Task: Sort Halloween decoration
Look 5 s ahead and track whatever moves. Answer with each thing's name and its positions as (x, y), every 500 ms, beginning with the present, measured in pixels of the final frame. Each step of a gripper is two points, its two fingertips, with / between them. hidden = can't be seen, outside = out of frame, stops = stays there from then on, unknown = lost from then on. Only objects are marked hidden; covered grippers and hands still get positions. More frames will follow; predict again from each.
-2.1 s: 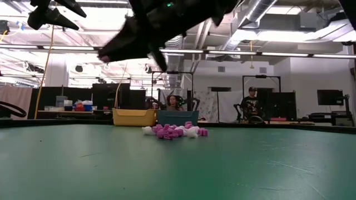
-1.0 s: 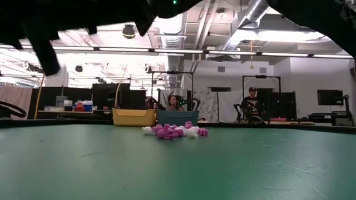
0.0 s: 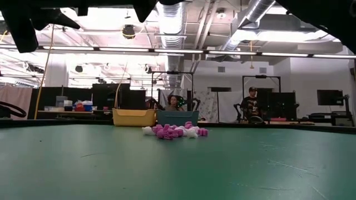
small pink Halloween decoration: (203, 132) (203, 132) (203, 132) (203, 132) (203, 132) (203, 132) (203, 132) (202, 132) (201, 132) (201, 132) (199, 116)
robot's right gripper: outside outside outside (166, 31)/(170, 40) (247, 23)/(251, 27) (226, 95)/(236, 98) (198, 106)/(208, 109) (189, 113)/(206, 119) (191, 131)/(207, 135) (203, 144)/(210, 145) (204, 120)/(205, 120)

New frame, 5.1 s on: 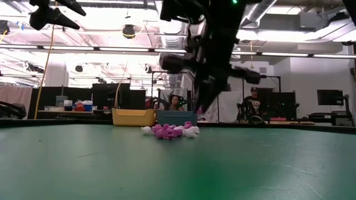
small pink Halloween decoration: (199, 112) (140, 74) (84, 39) hidden hidden hidden hidden hidden hidden hidden hidden
robot's left gripper: (80, 28)/(86, 16) (81, 28)/(86, 14) (80, 26)/(84, 11) stops
robot's right gripper: (200, 111)/(200, 111) (137, 72)/(137, 72) (89, 40)/(90, 40) (10, 3)/(11, 5) outside outside outside outside outside outside outside

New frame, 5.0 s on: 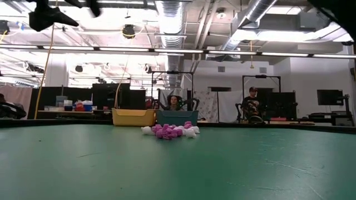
small pink Halloween decoration: (188, 124) (188, 124) (188, 124) (188, 124) (188, 124) (186, 126) (184, 126) (175, 106) (163, 81) (151, 54) (134, 30)
robot's left gripper: (79, 25)/(83, 9) (79, 25)/(83, 9) (79, 24)/(82, 7) (80, 28)/(86, 14) (80, 29)/(87, 15) (80, 29)/(87, 15) (80, 29)/(87, 15) (80, 28)/(87, 15) (80, 28)/(87, 15) (80, 27)/(85, 12) (78, 23)/(81, 5)
robot's right gripper: outside outside (213, 36)/(217, 36) (201, 73)/(206, 77) (182, 113)/(188, 114) (184, 123)/(190, 125) (184, 129)/(188, 130) (185, 116)/(186, 116) (173, 89)/(173, 89) (153, 53)/(154, 54) (148, 28)/(148, 29)

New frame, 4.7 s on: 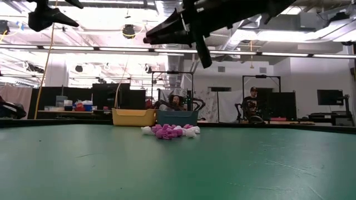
small pink Halloween decoration: (147, 40) (126, 24) hidden hidden hidden hidden hidden hidden hidden hidden hidden
robot's left gripper: (80, 26)/(84, 10) (77, 21)/(80, 2) (79, 16)/outside (77, 13)/outside (77, 14)/outside (77, 14)/outside (77, 14)/outside (77, 14)/outside (77, 14)/outside (78, 13)/outside (86, 10)/outside
robot's right gripper: (150, 39)/(150, 40) (128, 20)/(128, 21) outside outside outside outside outside outside outside outside outside/(237, 4)

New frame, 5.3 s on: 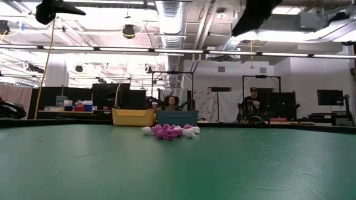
small pink Halloween decoration: (175, 127) (175, 127) (175, 127) (175, 127) (175, 127) (175, 127) (172, 125) (153, 104) (119, 54) (98, 24) hidden
robot's left gripper: (87, 14)/outside (86, 17)/(91, 2) (85, 18)/(91, 4) (84, 19)/(91, 5) (83, 19)/(90, 6) (83, 19)/(90, 6) (83, 19)/(90, 6) (83, 19)/(90, 6) (84, 19)/(91, 4) (86, 15)/outside (86, 11)/outside
robot's right gripper: (232, 33)/(231, 36) (200, 73)/(199, 76) (181, 106)/(179, 107) (178, 128)/(176, 127) (174, 126)/(173, 125) (173, 136)/(172, 135) (174, 135)/(174, 134) (157, 111)/(158, 111) (125, 61)/(125, 61) (94, 14)/(94, 14) (13, 4)/(14, 4)

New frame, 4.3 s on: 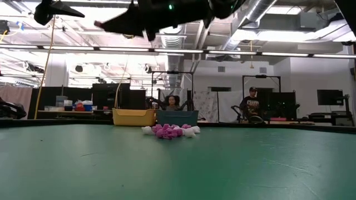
robot's left gripper: (86, 17)/(91, 2) (87, 12)/outside (85, 11)/outside (84, 13)/outside (83, 17)/outside (82, 18)/(84, 1) (81, 20)/(83, 3) (81, 20)/(83, 3) (81, 20)/(83, 3) (82, 21)/(84, 6) (81, 24)/(87, 13)
robot's right gripper: (107, 29)/(107, 29) (48, 5)/(48, 5) outside outside outside outside outside outside (117, 1)/(121, 9) (202, 25)/(201, 28) (217, 72)/(214, 73)

